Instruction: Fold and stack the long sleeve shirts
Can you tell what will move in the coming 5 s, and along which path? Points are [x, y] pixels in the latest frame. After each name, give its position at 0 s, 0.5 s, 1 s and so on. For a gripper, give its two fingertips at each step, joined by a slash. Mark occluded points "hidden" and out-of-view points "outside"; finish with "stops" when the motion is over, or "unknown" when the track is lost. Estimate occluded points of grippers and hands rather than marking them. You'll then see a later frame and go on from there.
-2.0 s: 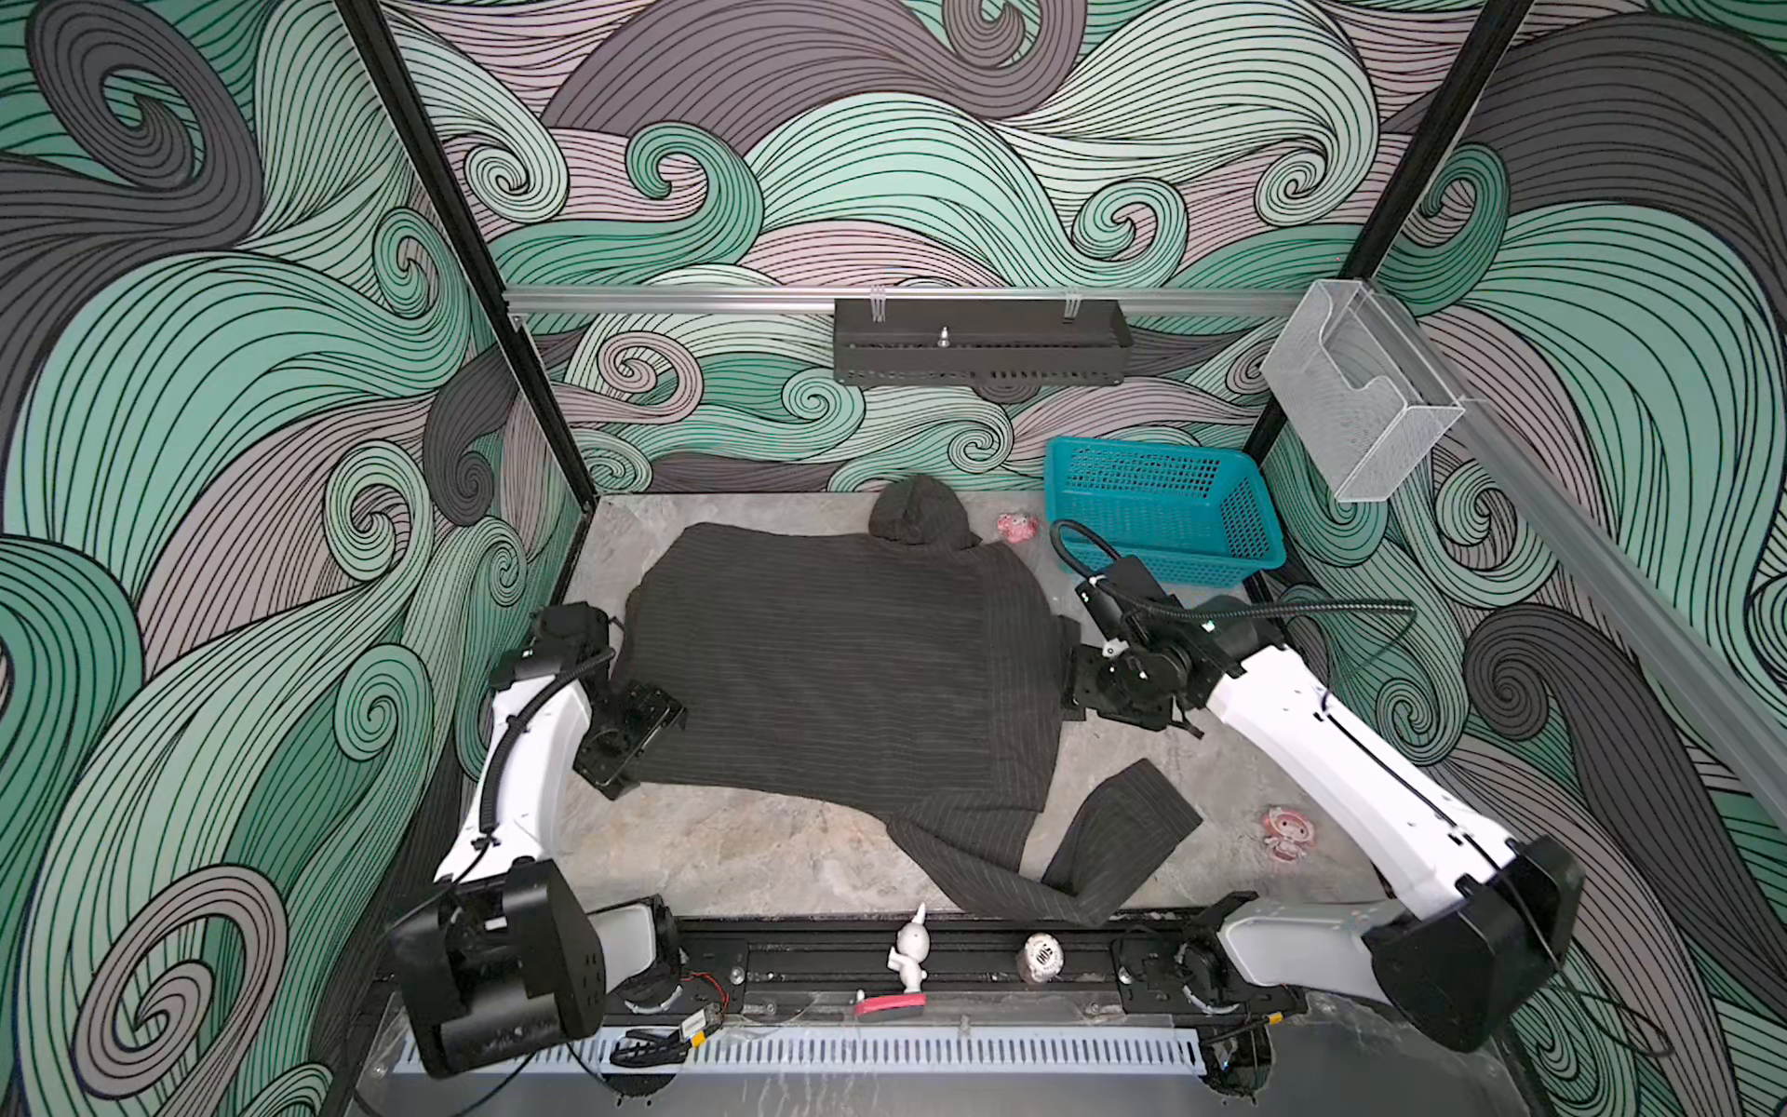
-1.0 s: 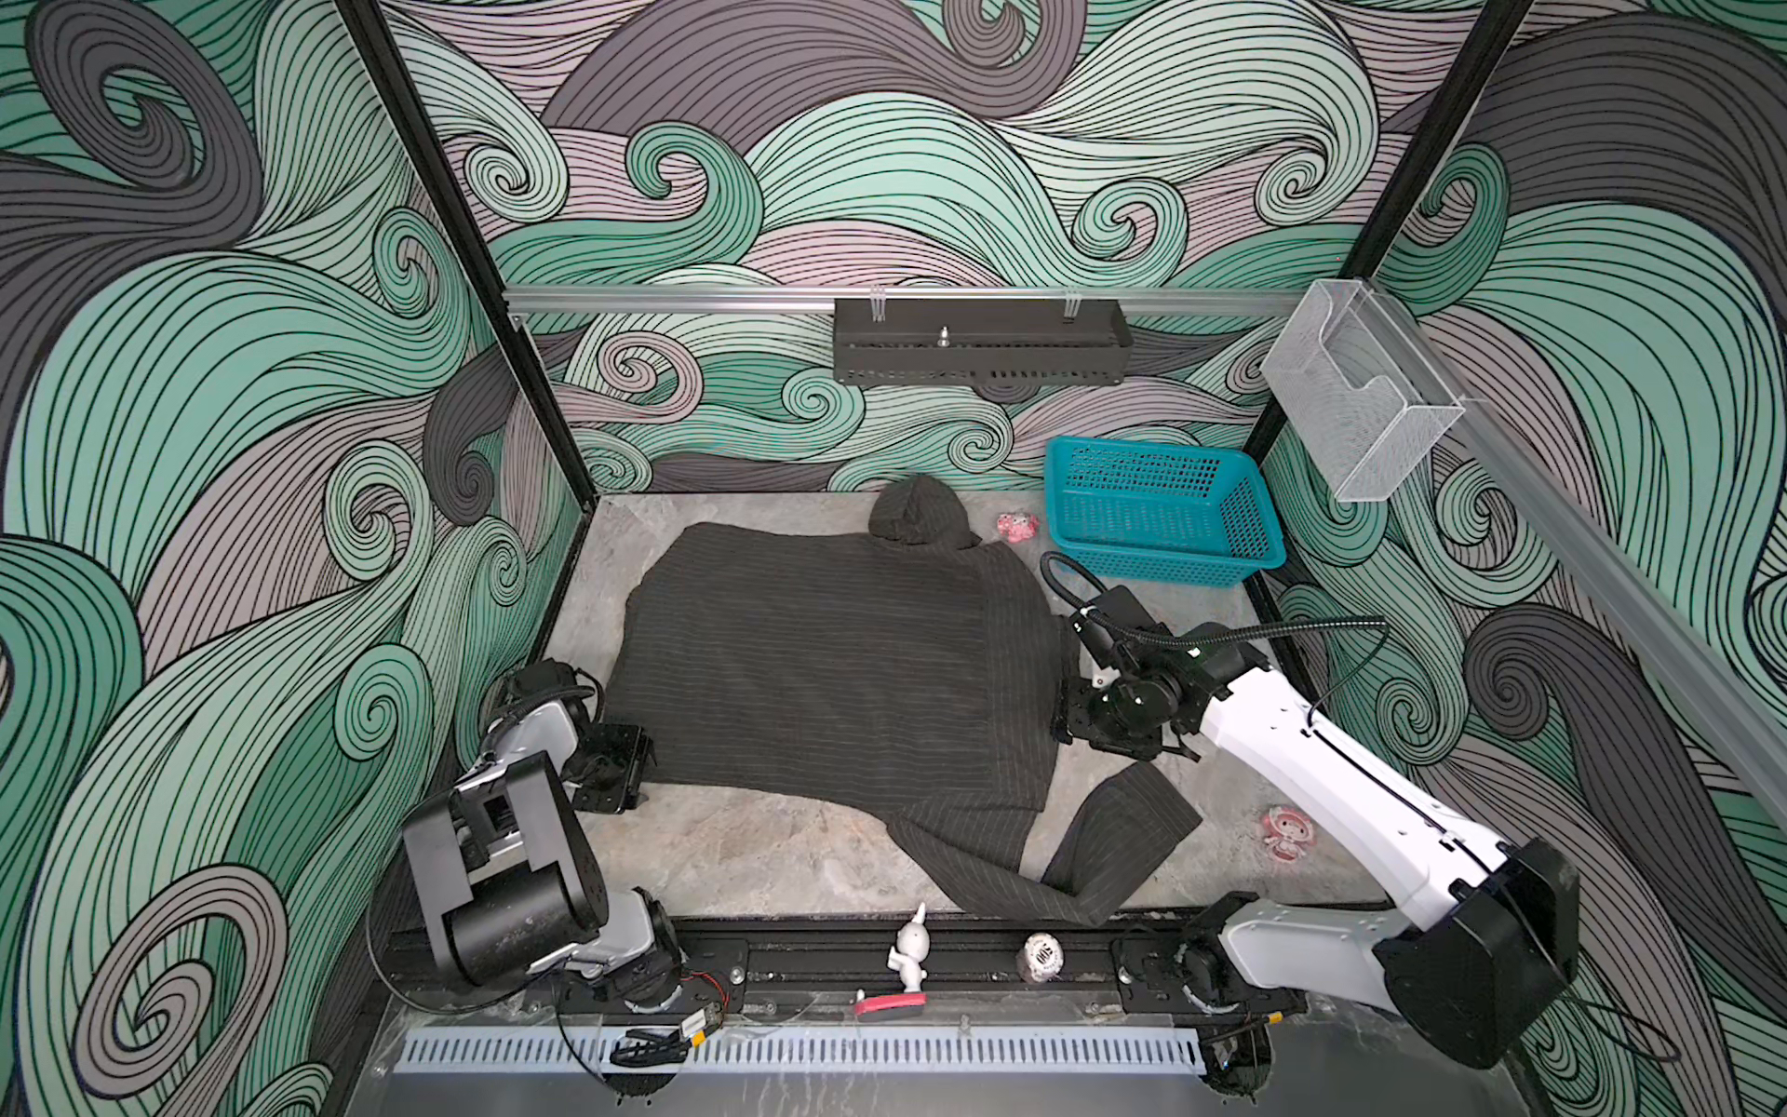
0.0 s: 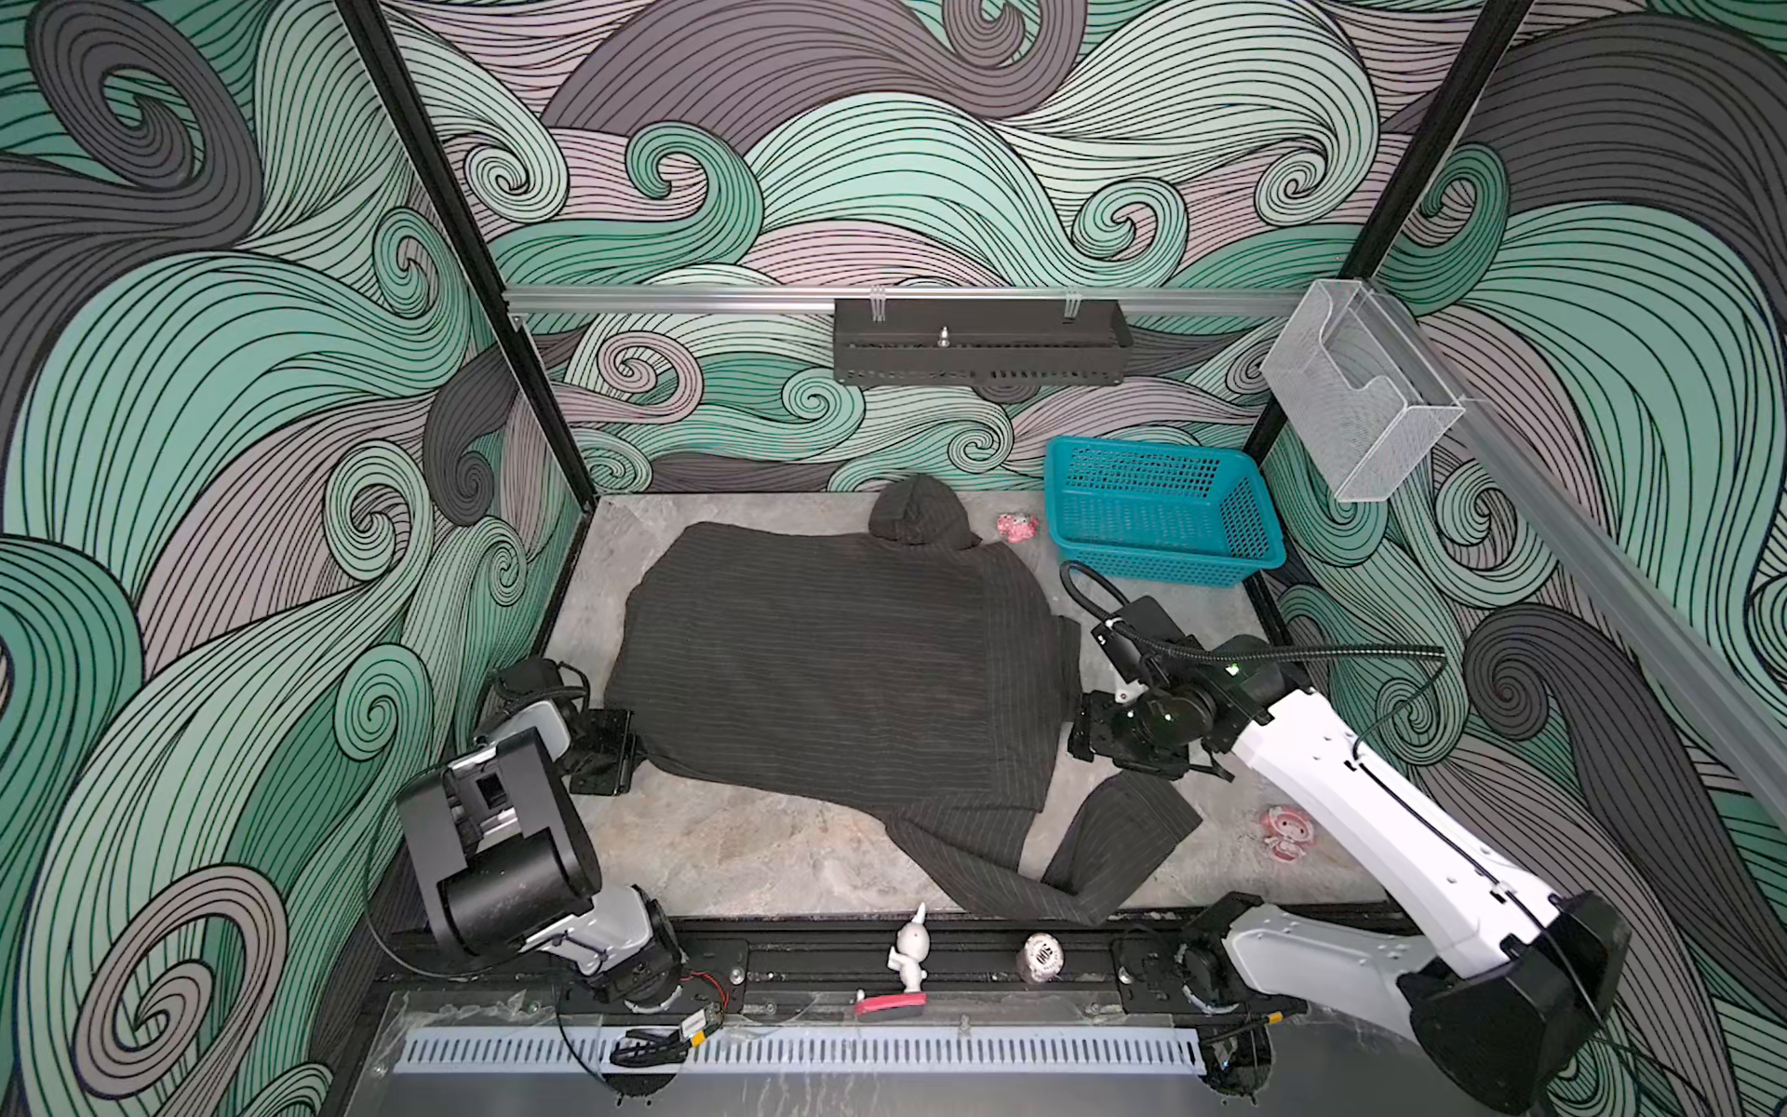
dark pinstriped long sleeve shirt: [874, 681] [874, 681] [874, 681] [873, 671] [871, 657] stops
left gripper: [645, 748]/[639, 762] [651, 743]/[645, 757] [656, 743]/[651, 757] [655, 724]/[649, 738] [653, 699]/[646, 713] [651, 674]/[643, 688] [655, 657]/[647, 671] [661, 643]/[653, 657] [670, 618]/[650, 660] [672, 617]/[651, 657] [705, 677]/[688, 705]
right gripper: [1078, 701]/[1072, 754] [1055, 796]/[1055, 846] [994, 880]/[1014, 924] [1001, 829]/[1016, 854] [1003, 744]/[1016, 762] [1005, 659]/[1016, 670] [988, 623]/[999, 629] [965, 604]/[976, 607] [958, 592]/[984, 601] [972, 624]/[1010, 630] [961, 707]/[1014, 704]

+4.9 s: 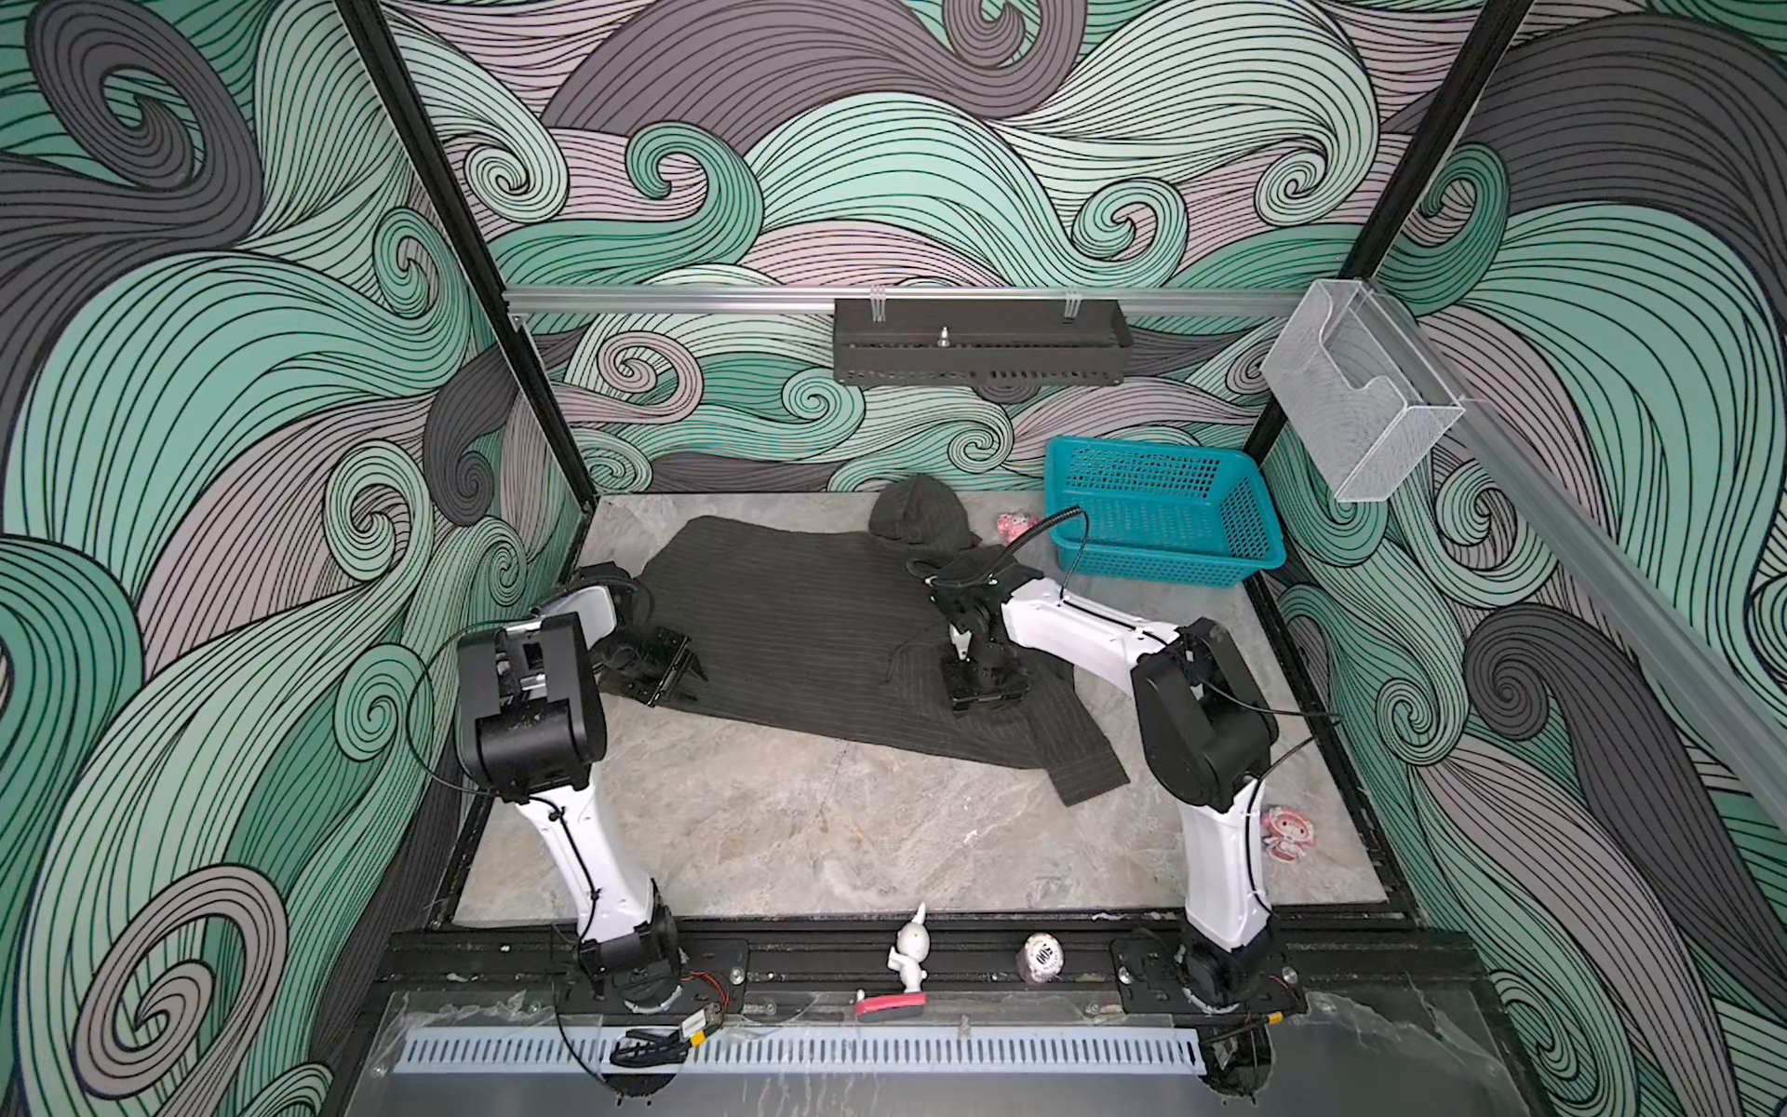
dark pinstriped long sleeve shirt: [866, 639] [874, 670] [880, 693] stops
left gripper: [704, 670]/[687, 698] [715, 720]/[692, 748] [698, 673]/[662, 723] [725, 673]/[679, 716] [729, 679]/[684, 718] [729, 681]/[687, 718] [726, 667]/[685, 706] [713, 658]/[673, 697] [689, 634]/[655, 677] [686, 608]/[648, 660] [702, 619]/[661, 667]
right gripper: [955, 701]/[1008, 698] [997, 748]/[1055, 740] [1016, 726]/[1072, 720] [1095, 736]/[1136, 767] [1117, 799]/[1156, 846] [1128, 793]/[1136, 810] [1026, 649]/[1034, 661] [920, 618]/[931, 627] [908, 655]/[919, 663] [863, 651]/[875, 660] [883, 686]/[894, 694]

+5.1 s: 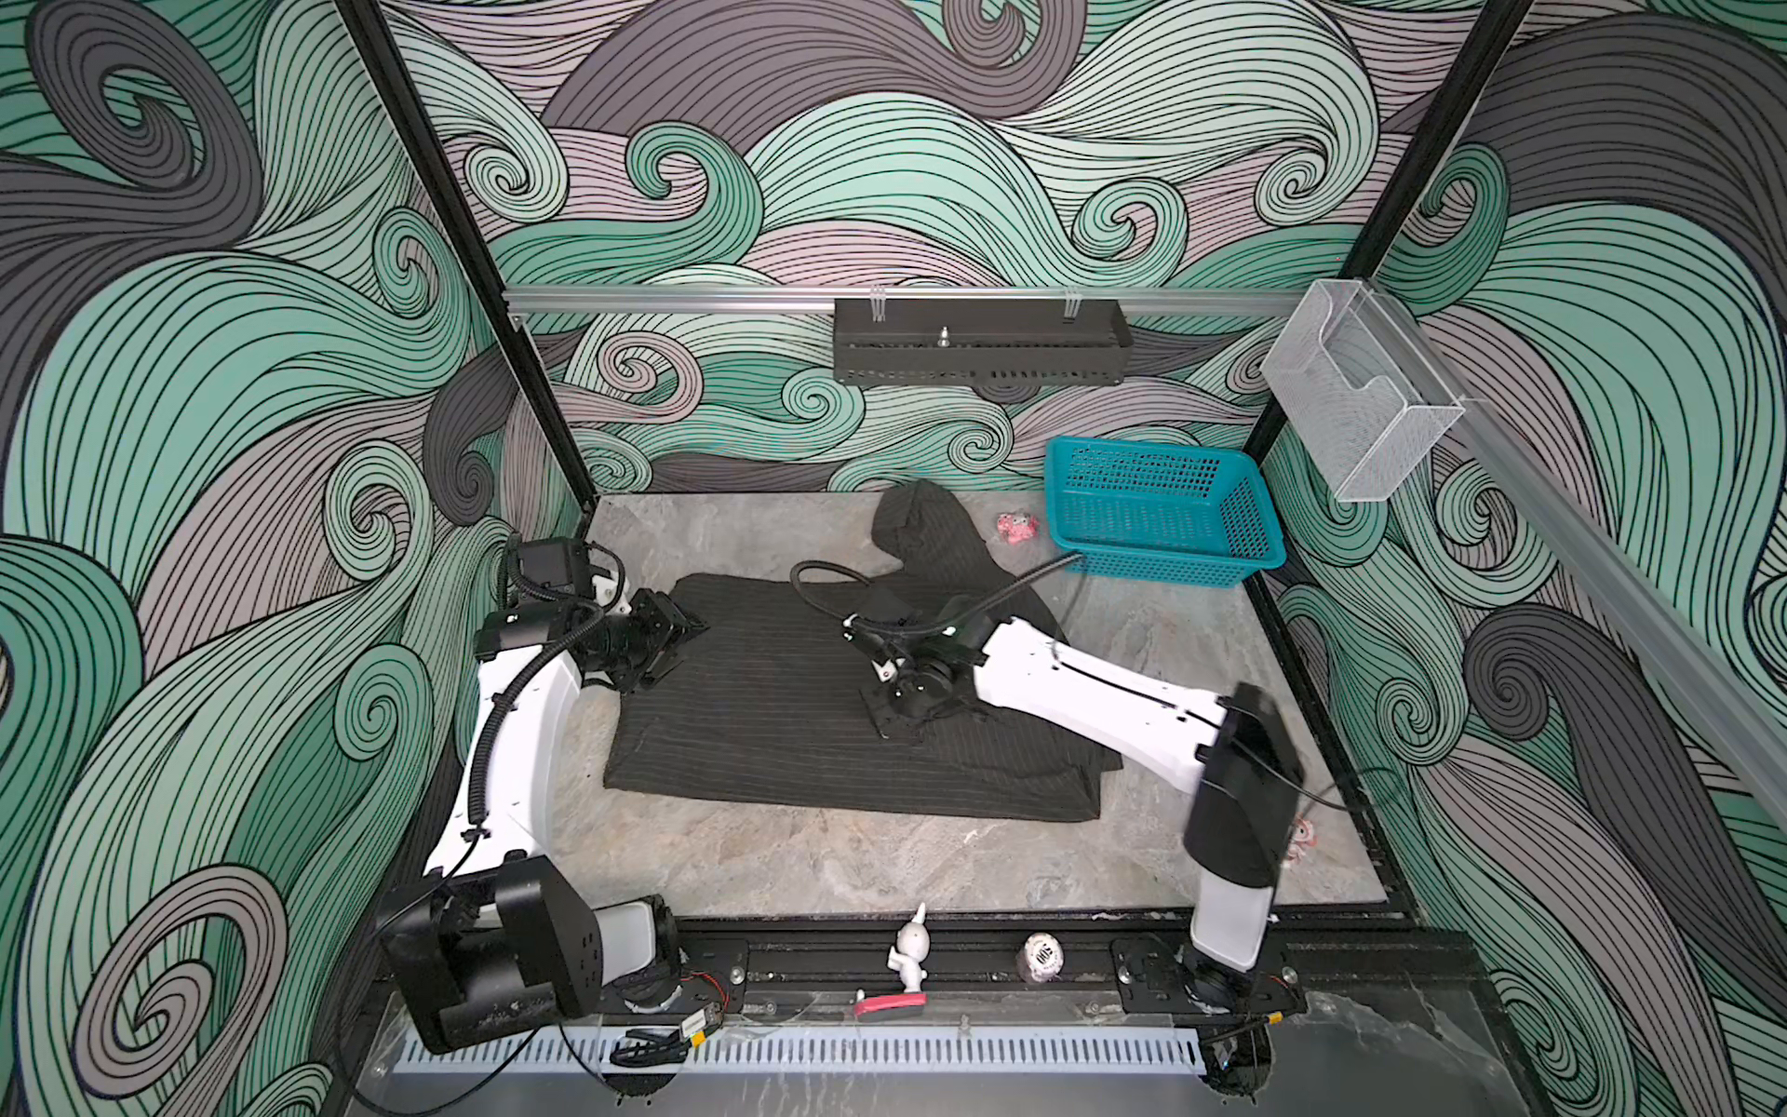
left gripper: [706, 623]/[665, 670] [709, 612]/[667, 662] [709, 612]/[667, 662] [709, 612]/[667, 662] [709, 612]/[667, 662] [787, 635]/[753, 670] [938, 717]/[916, 750] [1029, 767]/[1011, 801] [1041, 765]/[1025, 794] [1041, 759]/[1031, 776] [998, 668]/[990, 682]
right gripper: [891, 695]/[902, 704] [1075, 581]/[1081, 595] [1045, 680]/[1047, 694] [1046, 659]/[1049, 675] [1027, 658]/[1047, 690] [1064, 673]/[1074, 716] [1146, 670]/[1167, 721] [1185, 663]/[1217, 718] [1180, 662]/[1214, 718] [1179, 662]/[1212, 718] [1151, 665]/[1186, 718]

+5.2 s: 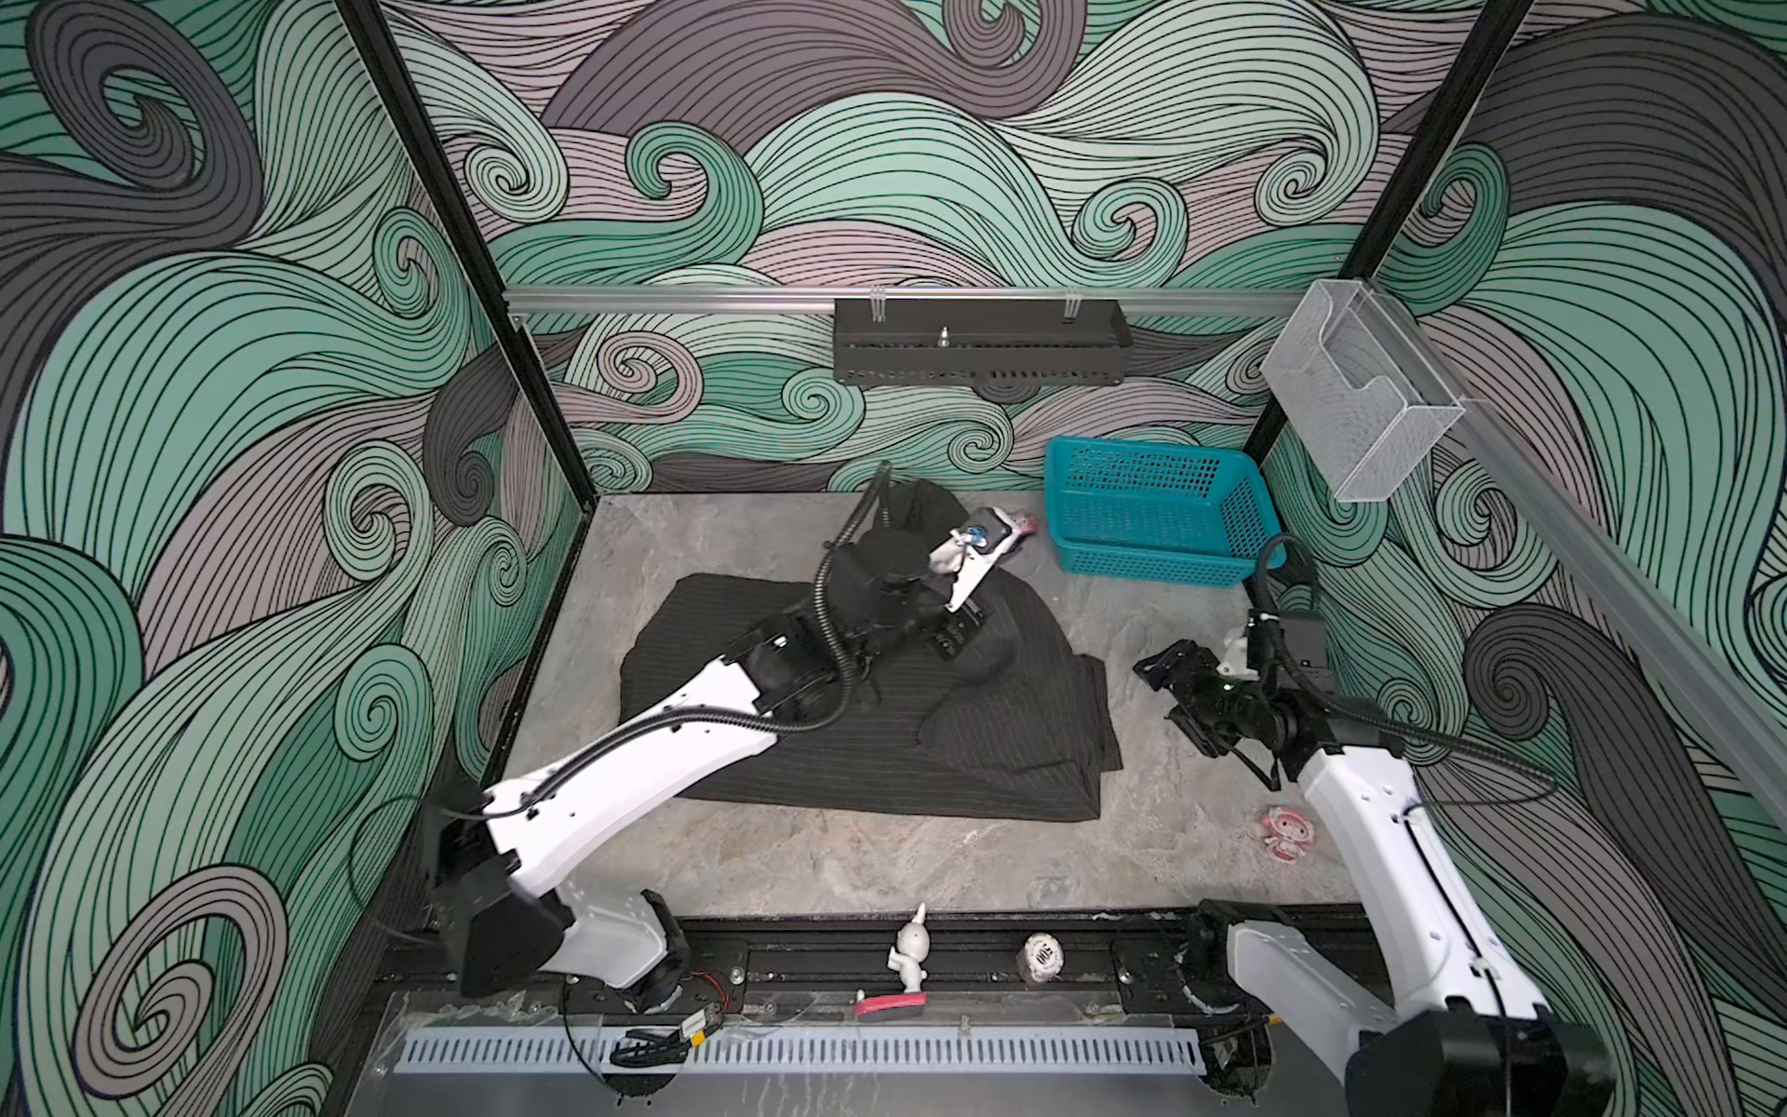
left gripper: [974, 620]/[966, 634] [934, 621]/[930, 632] [897, 638]/[894, 650] [881, 666]/[878, 677] [846, 674]/[843, 691] [819, 677]/[817, 710] [755, 668]/[761, 712] [725, 669]/[733, 715] [717, 672]/[727, 722] [717, 669]/[726, 720] [698, 660]/[706, 714]
right gripper: [1136, 667]/[1173, 718] [1052, 694]/[1096, 729] [1032, 709]/[1081, 738] [1021, 725]/[1073, 747] [1022, 744]/[1078, 759] [1017, 741]/[1067, 754] [912, 702]/[950, 714] [867, 712]/[889, 719] [865, 664]/[880, 672] [940, 687]/[954, 693] [951, 677]/[962, 688]

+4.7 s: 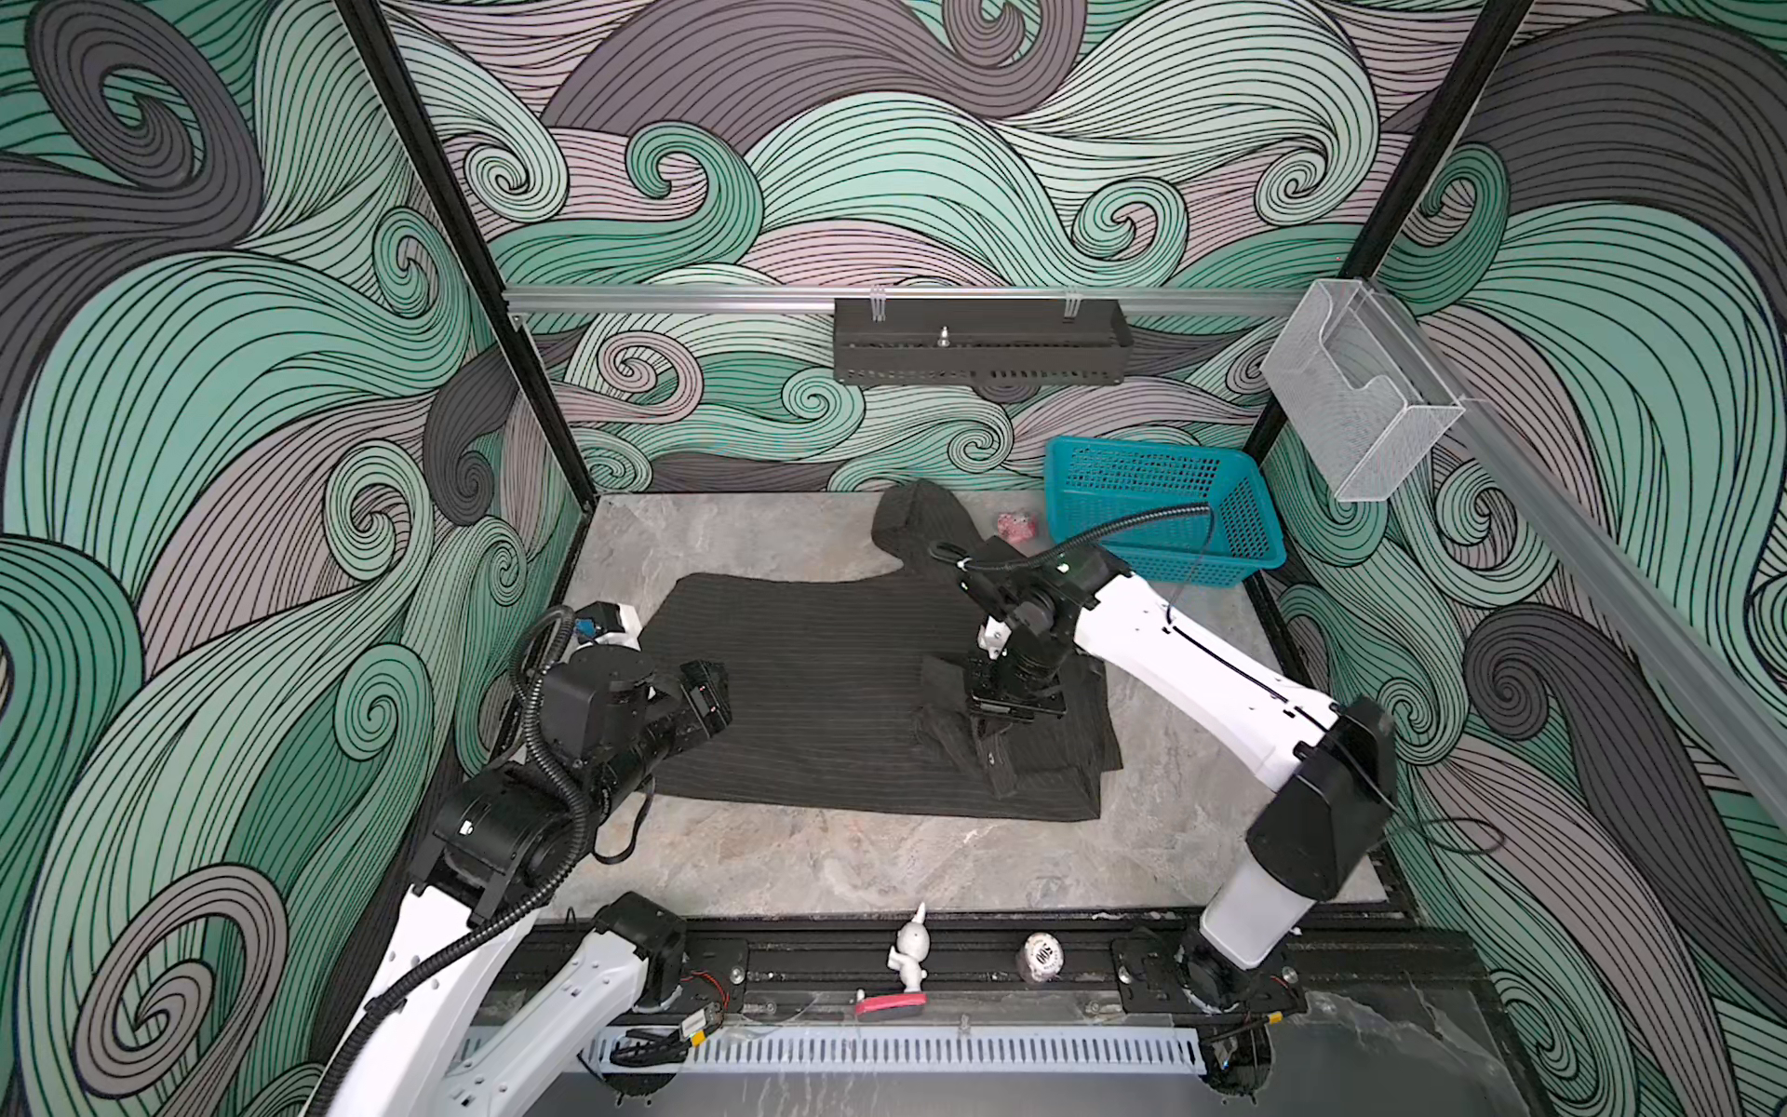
left gripper: [718, 667]/[726, 718] [683, 655]/[692, 711] [671, 660]/[682, 718] [722, 704]/[718, 753] [773, 748]/[754, 787] [820, 731]/[811, 772] [832, 720]/[835, 749] [834, 722]/[842, 737] [802, 706]/[810, 717] [787, 680]/[791, 691] [776, 661]/[779, 672]
right gripper: [980, 709]/[994, 715] [928, 647]/[937, 661] [879, 563]/[885, 581] [907, 624]/[913, 651] [935, 684]/[941, 720] [1002, 647]/[1007, 692] [1025, 637]/[1033, 688] [1032, 637]/[1042, 690] [1035, 641]/[1044, 692] [1025, 644]/[1042, 680] [1020, 702]/[1062, 725]

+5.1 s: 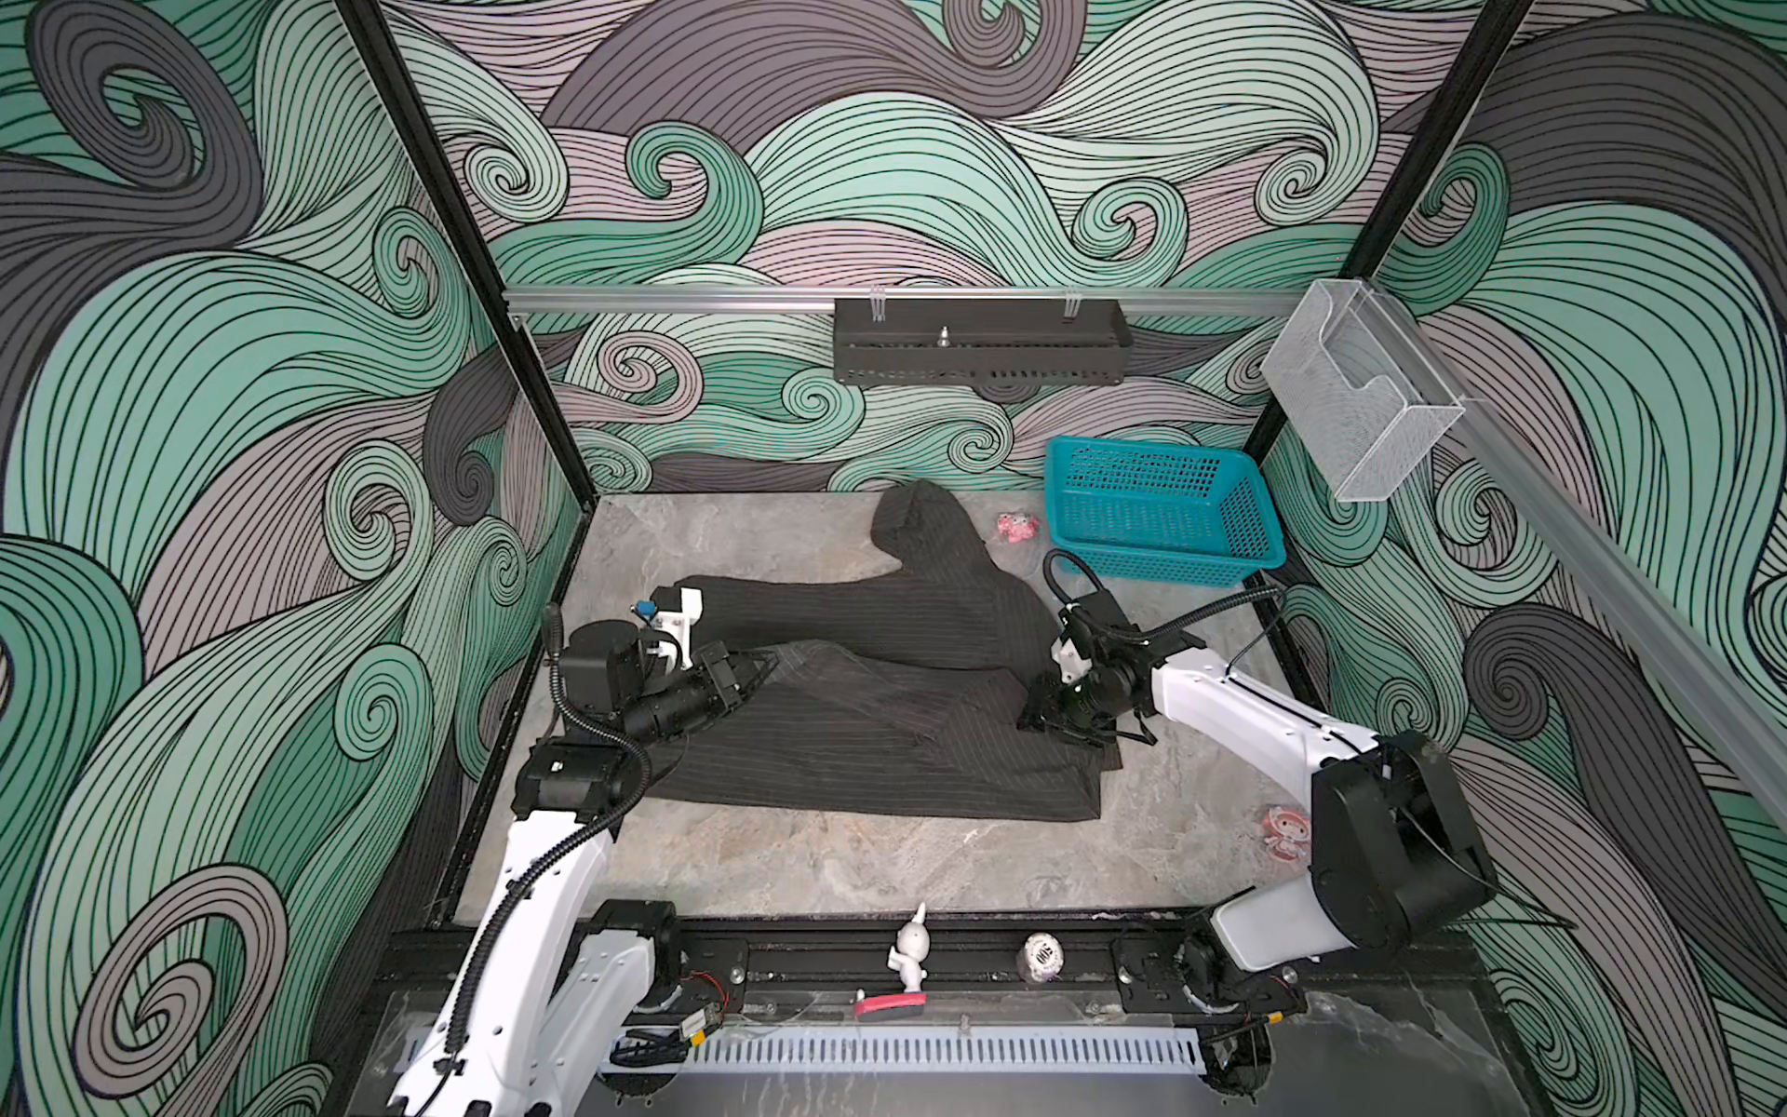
left gripper: [773, 656]/[776, 667] [737, 620]/[740, 631] [754, 606]/[756, 617] [770, 591]/[773, 602] [766, 602]/[769, 614] [738, 642]/[741, 654] [742, 660]/[745, 671] [727, 678]/[730, 690] [700, 697]/[703, 711] [703, 690]/[706, 702] [773, 536]/[773, 550]
right gripper: [1019, 723]/[1069, 743] [1033, 757]/[1089, 765] [1038, 758]/[1091, 768] [1042, 759]/[1093, 772] [1043, 750]/[1094, 766] [1042, 729]/[1092, 750] [967, 682]/[999, 706] [968, 700]/[1005, 717] [1013, 753]/[1068, 757] [1022, 757]/[1080, 762] [1039, 743]/[1097, 748]

